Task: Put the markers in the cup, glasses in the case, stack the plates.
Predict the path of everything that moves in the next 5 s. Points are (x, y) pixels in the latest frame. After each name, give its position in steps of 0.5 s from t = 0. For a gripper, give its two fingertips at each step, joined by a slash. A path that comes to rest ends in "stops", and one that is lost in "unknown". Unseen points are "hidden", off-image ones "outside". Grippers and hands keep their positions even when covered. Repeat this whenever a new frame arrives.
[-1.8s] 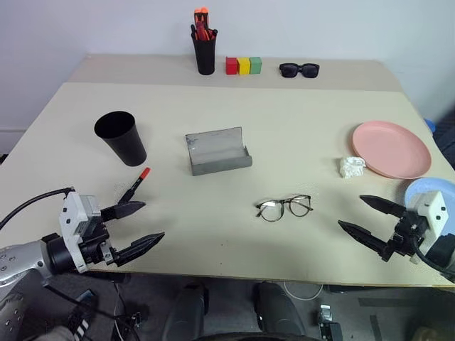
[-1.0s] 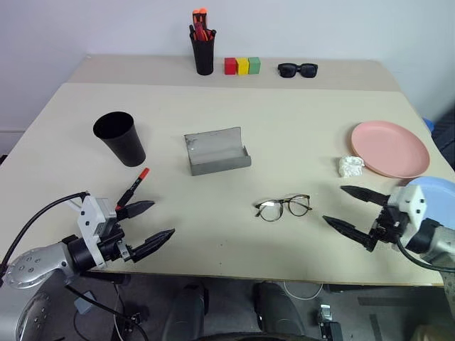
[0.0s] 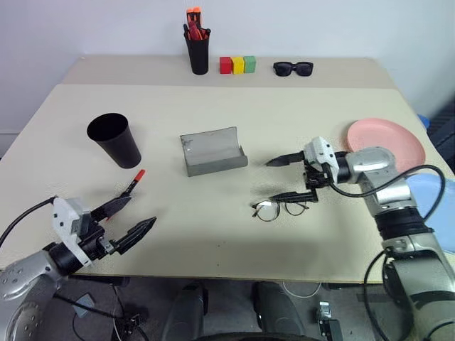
red and black marker: (125, 195) (125, 195) (122, 195) (122, 195) (122, 195) (122, 195) (122, 195) (122, 195) (125, 191) (140, 175) (154, 158)
left gripper: (132, 197)/(156, 217) (81, 180)/(119, 178) (114, 183)/(145, 182) (100, 186)/(131, 183) (108, 182)/(134, 182) (117, 177)/(137, 181) (118, 178)/(132, 183) (121, 182)/(129, 186) (126, 182)/(131, 185) (139, 167)/(144, 169) (152, 152)/(158, 154)
right gripper: (265, 164)/(268, 198) (206, 168)/(213, 206) (202, 163)/(206, 200) (220, 168)/(223, 202) (222, 166)/(225, 200) (224, 164)/(226, 198) (225, 163)/(227, 197) (226, 163)/(227, 197) (226, 162)/(226, 195) (228, 158)/(227, 192) (229, 154)/(227, 189)

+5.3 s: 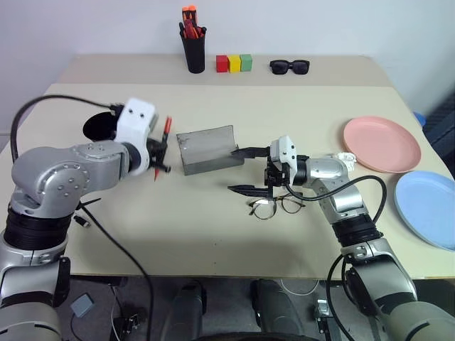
red and black marker: (163, 148) (115, 73) (84, 83) (98, 92) (102, 94) (109, 109) (115, 123) (117, 129) (116, 129) stops
left gripper: (160, 143)/(166, 145) (112, 65)/(117, 65) (80, 76)/(86, 76) (94, 87)/(100, 87) (89, 91)/(97, 90) (52, 119)/(70, 113) (15, 147)/(43, 136) (9, 182)/(40, 168) (30, 196)/(60, 180) (52, 210)/(81, 192) (50, 193)/(69, 181)
right gripper: (230, 152)/(227, 187) (230, 148)/(225, 182) (229, 144)/(223, 176) (233, 133)/(224, 163) (233, 125)/(223, 155) (229, 126)/(219, 156) (224, 127)/(216, 157) (221, 129)/(212, 160) (220, 131)/(212, 163) stops

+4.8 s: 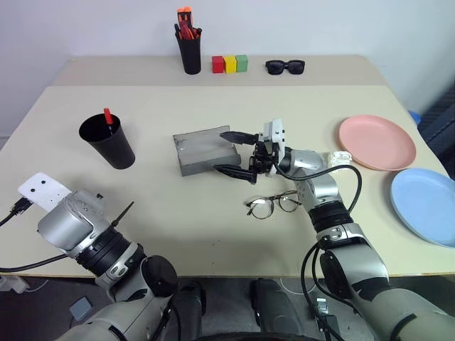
white marker with black cap: hidden hidden hidden (53, 39) (76, 61) (91, 77) hidden hidden hidden hidden hidden
left gripper: (63, 215)/(87, 200) (31, 160)/(43, 151) (0, 105)/(0, 102) (43, 55)/(48, 51) (75, 67)/(81, 64) (89, 82)/(96, 79) (88, 94)/(104, 90) (84, 90)/(121, 84) (181, 97)/(210, 119) (187, 141)/(199, 167) (203, 154)/(209, 179)
right gripper: (219, 134)/(213, 166) (219, 132)/(212, 163) (219, 130)/(211, 161) (225, 121)/(216, 152) (228, 120)/(219, 151) (229, 119)/(220, 151) (231, 120)/(221, 151) (233, 121)/(223, 151) (260, 144)/(248, 173) (302, 156)/(287, 185) (322, 165)/(304, 193)

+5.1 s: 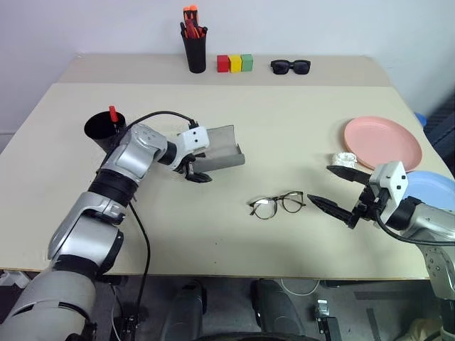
red and black marker: (117, 129) (117, 129) (117, 129) (117, 129) (117, 129) (119, 128) (122, 128) (125, 128) (127, 127) (120, 129) (119, 129)
gray glasses case: (210, 151) (211, 149) (215, 167) (220, 166) (225, 165) (227, 164) (229, 164) (231, 164) (233, 163) (228, 163) (226, 163)
left gripper: (206, 155)/(213, 180) (206, 163)/(209, 170) (205, 180)/(207, 188) (209, 178)/(211, 192) (214, 173)/(216, 197) (214, 172)/(219, 199) (207, 173)/(218, 200) (199, 174)/(216, 202) (198, 175)/(217, 202) (190, 186)/(208, 214) (191, 198)/(208, 226)
right gripper: (326, 167)/(306, 195) (326, 161)/(304, 189) (321, 161)/(301, 188) (318, 161)/(299, 191) (313, 163)/(296, 195) (303, 167)/(290, 200) (291, 172)/(286, 205) (279, 176)/(282, 209) (267, 183)/(274, 215) (273, 183)/(279, 215) (270, 183)/(275, 214)

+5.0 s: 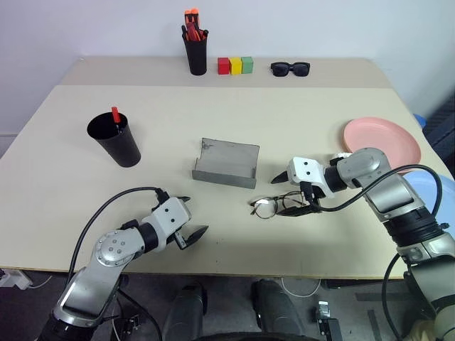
round clear-lens eyeglasses: (278, 205) (278, 205) (278, 204) (280, 200) (281, 201) (270, 164) (229, 134) (224, 145) (224, 155) (230, 160) (229, 168)
left gripper: (191, 198)/(208, 226) (192, 209)/(207, 243) (188, 222)/(194, 267) (189, 219)/(195, 264) (190, 219)/(197, 263) (193, 217)/(201, 259) (193, 218)/(203, 259) (189, 221)/(201, 261) (186, 222)/(200, 262) stops
right gripper: (270, 183)/(275, 214) (270, 183)/(275, 214) (273, 184)/(276, 209) (279, 191)/(278, 195) (279, 192)/(279, 195) (273, 155)/(272, 159) (233, 128)/(233, 131) (227, 138)/(227, 142) (226, 148)/(226, 152) (230, 153)/(230, 156) (235, 157)/(233, 173)

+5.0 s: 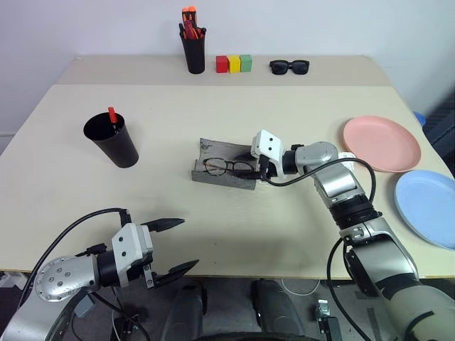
round clear-lens eyeglasses: (229, 168) (228, 168) (227, 168) (227, 168) (227, 165) (226, 160) (224, 157) stops
left gripper: (185, 220)/(199, 260) (169, 210)/(188, 244) (156, 193)/(181, 221) (160, 178)/(186, 206) (164, 176)/(191, 204) (162, 183)/(189, 211) (162, 187)/(187, 215) (164, 182)/(190, 209) (158, 178)/(186, 202) (158, 177)/(188, 201) (154, 182)/(184, 205)
right gripper: (235, 157)/(233, 173) (236, 145)/(231, 170) (243, 137)/(234, 166) (245, 145)/(237, 175) (244, 145)/(233, 175) (247, 141)/(236, 171) (245, 146)/(235, 176) (246, 143)/(234, 171) (245, 143)/(232, 166) (239, 147)/(228, 169) (235, 151)/(232, 160)

